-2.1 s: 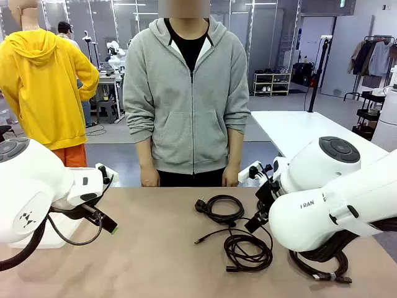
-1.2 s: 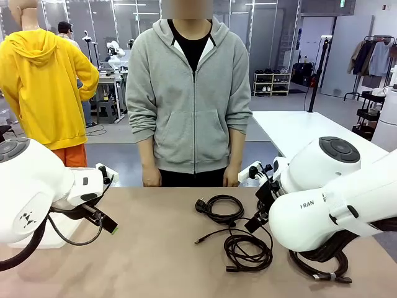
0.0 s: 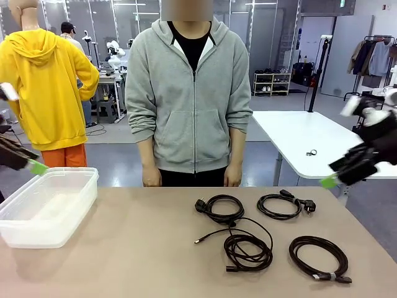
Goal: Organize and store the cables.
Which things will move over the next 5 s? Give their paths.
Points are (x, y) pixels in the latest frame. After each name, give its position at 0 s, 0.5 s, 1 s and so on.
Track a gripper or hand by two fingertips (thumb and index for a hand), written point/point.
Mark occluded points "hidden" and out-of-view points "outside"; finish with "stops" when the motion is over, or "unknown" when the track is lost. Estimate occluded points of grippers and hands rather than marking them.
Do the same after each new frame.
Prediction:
black coiled power cord: (221, 209) (221, 209) (221, 209) (221, 208) (220, 202) (221, 181) (228, 153) (223, 142) (237, 133) (254, 125) (276, 121)
hand on the left: (160, 186)/(155, 192) (162, 185)/(157, 192) (163, 184)/(159, 190) (165, 180)/(162, 185) (168, 175)/(166, 180) (184, 170)/(181, 176) (229, 137)/(227, 146) (231, 131)/(230, 138) (251, 123)/(250, 130) (273, 116)/(272, 123) (299, 120)/(299, 126)
hand on the right: (225, 184)/(230, 189) (225, 182)/(228, 187) (219, 177)/(219, 185) (213, 203)/(214, 214) (213, 207)/(219, 216) (228, 172)/(230, 183) (235, 133)/(236, 144) (230, 122)/(233, 130) (241, 114)/(247, 121) (254, 107)/(261, 113) (272, 106)/(279, 110)
robot's left gripper: (44, 172)/(37, 160) outside outside stops
robot's right gripper: (334, 170)/(326, 185) (394, 172)/(391, 182) outside outside outside outside outside outside (396, 170)/(385, 176) (355, 167)/(334, 169) (338, 170)/(315, 170)

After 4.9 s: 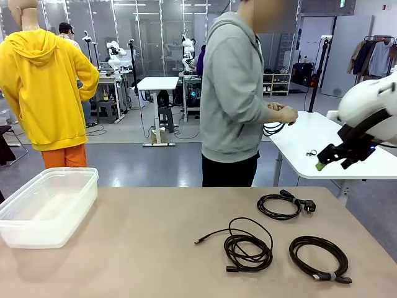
black coiled power cord: (273, 122) (288, 120) (284, 121) (289, 119) (294, 117) (275, 118) (255, 118) (236, 119) (235, 119) (245, 119) (257, 120)
black power cord with grey strap: (285, 206) (285, 206) (285, 206) (285, 206) (285, 206) (285, 205) (285, 204) (285, 204) (290, 199) (289, 195) (287, 192)
small grey cable tie: (313, 152) (313, 152) hidden hidden hidden hidden hidden (233, 103) (229, 103) (238, 103) (249, 103)
hand on the left: (296, 114)/(294, 121) (313, 143)/(317, 147) (312, 140)/(316, 143) (308, 123)/(311, 127) (304, 105)/(305, 110) (279, 104)/(280, 110) (254, 103)/(255, 109) (229, 102)/(230, 108) (229, 107)/(232, 112) (238, 107)/(241, 113) (250, 107)/(252, 113)
hand on the right: (269, 106)/(276, 110) (285, 106)/(291, 110) outside outside (287, 101)/(295, 106) (268, 101)/(274, 108) (250, 102)/(254, 110) (231, 102)/(233, 112) (228, 102)/(232, 111) (237, 102)/(241, 111) (249, 102)/(252, 111)
robot's right gripper: (342, 167)/(319, 168) (323, 181)/(301, 181) (313, 192)/(292, 193) (312, 192)/(292, 194) (302, 198)/(283, 200) (303, 199)/(286, 203) (300, 199)/(289, 202) (298, 200)/(294, 201) (302, 193)/(299, 193) (310, 185)/(307, 185) (309, 187)/(305, 187)

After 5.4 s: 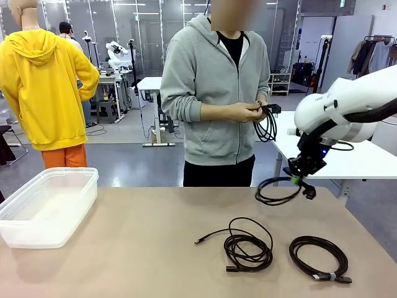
black coiled power cord: (266, 121) (264, 122) (257, 123) (259, 122) hidden hidden (261, 127) (257, 126) (254, 126) (253, 126) (252, 123)
black power cord with grey strap: (285, 189) (241, 184) (185, 203) (166, 219) (160, 226) (161, 229) stops
hand on the left: (259, 106)/(261, 112) (259, 114)/(261, 119) (245, 111)/(248, 117) (248, 112)/(249, 117) (249, 112)/(250, 117) (248, 112)/(250, 117) (250, 111)/(251, 115) (252, 111)/(252, 116) (252, 109)/(251, 114) (255, 102)/(255, 107) (257, 101)/(257, 107)
hand on the right: (258, 102)/(262, 111) (255, 107)/(259, 114) outside (249, 107)/(255, 112) (250, 107)/(256, 111) (252, 106)/(259, 110) outside (252, 103)/(258, 110) (253, 105)/(259, 110) (254, 101)/(257, 111) (256, 99)/(259, 108)
robot's right gripper: (297, 181)/(293, 181) (258, 175)/(254, 175) (203, 193)/(199, 193) (176, 210)/(172, 210) (179, 212)/(163, 212) (183, 209)/(163, 210) (202, 181)/(179, 181) (256, 160)/(238, 162) (304, 156)/(297, 162) (356, 163)/(363, 175) (357, 164)/(364, 175)

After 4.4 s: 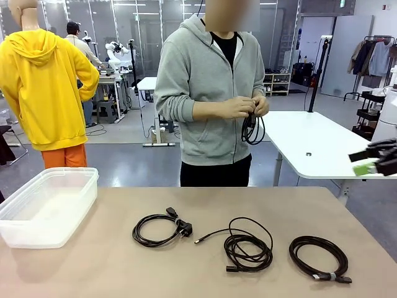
hand on the right: (254, 101)/(256, 112) (256, 99)/(258, 108) (257, 98)/(259, 106) (256, 100)/(258, 108) (255, 100)/(257, 108) (255, 99)/(259, 107) (256, 96)/(259, 104) (254, 96)/(258, 102) (255, 98)/(259, 105) (255, 100)/(259, 107) (256, 102)/(260, 110)
robot's left gripper: outside outside outside (15, 171)/(1, 163) (106, 191)/(91, 178) (163, 218)/(145, 201) (167, 218)/(148, 200) (167, 218)/(147, 202) (192, 216)/(169, 207) (195, 210)/(171, 204) (197, 210)/(171, 205)
robot's right gripper: (351, 161)/(357, 173) (354, 164)/(361, 175) (358, 163)/(366, 174) stops

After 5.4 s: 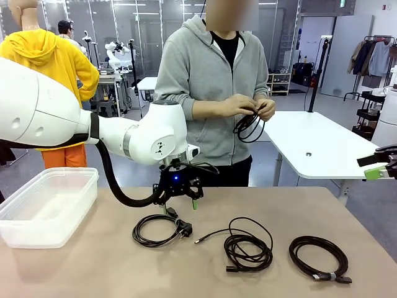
black coiled power cord: (249, 126) (249, 128) (254, 127) (258, 126) (262, 129) (263, 138) (259, 151) (262, 164) (268, 183) (280, 211) (280, 212)
black power cord with grey strap: (161, 229) (161, 229) (161, 229) (160, 230) (159, 229) (158, 227) (136, 203) (97, 179) (63, 167) (36, 170) (37, 165)
small grey cable tie: (257, 112) (256, 115) (255, 118) (254, 121) (253, 128) (253, 140) (248, 151) (250, 166) (254, 184) (262, 209) (263, 210)
hand on the left: (256, 104)/(257, 111) (254, 110)/(254, 116) (255, 113)/(255, 120) (256, 117)/(255, 125) (256, 124)/(254, 132) (255, 136)/(251, 144) (248, 145)/(245, 154) (241, 155)/(241, 166) (213, 165)/(214, 175) (156, 174)/(153, 179) (187, 186)/(182, 194)
hand on the right: (257, 104)/(259, 112) (254, 107)/(257, 114) (255, 114)/(258, 121) (255, 121)/(260, 128) (258, 128)/(265, 135) (266, 135)/(275, 143) (264, 148)/(270, 155) (268, 161)/(278, 167) (281, 179)/(290, 187) (306, 206)/(308, 219) (262, 170)/(265, 177)
robot's left gripper: (193, 206)/(167, 210) (189, 208)/(165, 217) (187, 214)/(165, 223) (184, 218)/(167, 225) (179, 222)/(173, 224) (178, 220)/(174, 222) (169, 191)/(164, 190) (141, 171)/(136, 170) (76, 157)/(70, 154) (64, 164)/(59, 162) (63, 160)/(58, 157)

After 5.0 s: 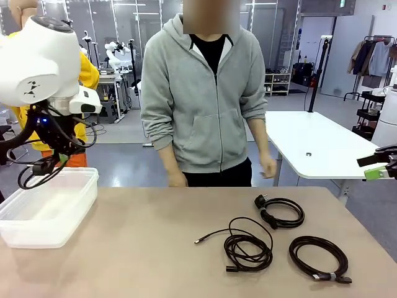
black power cord with grey strap: (37, 165) (24, 182) (34, 194) (48, 201) (55, 213) stops
thin black USB cable: (243, 247) (243, 247) (243, 247) (243, 247) (239, 236) (234, 202) (241, 157) (239, 144) (216, 123) (197, 116) (195, 118)
hand on the left: (187, 186)/(182, 194) (189, 189)/(185, 196) (224, 180)/(222, 190) (259, 197)/(260, 216) (256, 227)/(252, 236) (250, 192)/(246, 200) (252, 144)/(247, 151) (241, 133)/(234, 137) (206, 115)/(199, 124) (187, 107)/(190, 125) (185, 114)/(189, 125)
hand on the right: (262, 170)/(265, 177) (253, 163)/(256, 170) (264, 178)/(267, 184) (268, 167)/(267, 173) (267, 166)/(266, 172) (270, 161)/(267, 168) (265, 144)/(263, 153) (247, 134)/(253, 142) (227, 119)/(228, 128) (212, 114)/(205, 125) (208, 114)/(205, 125)
robot's left gripper: (63, 160)/(58, 157) (48, 170)/(43, 168) (59, 186)/(49, 183) (68, 185)/(43, 178) (71, 184)/(45, 177) (72, 185)/(45, 178) (72, 185)/(45, 178) (72, 185)/(45, 178) (72, 182)/(45, 174) (50, 173)/(26, 167) outside
robot's right gripper: (358, 164)/(365, 175) (358, 164)/(365, 175) (358, 164)/(365, 175) (358, 164)/(365, 175) (358, 164)/(365, 175) (358, 164)/(365, 175) (358, 164)/(365, 175) (358, 164)/(365, 175) (358, 164)/(365, 175) (336, 163)/(334, 166) (310, 168)/(300, 167)

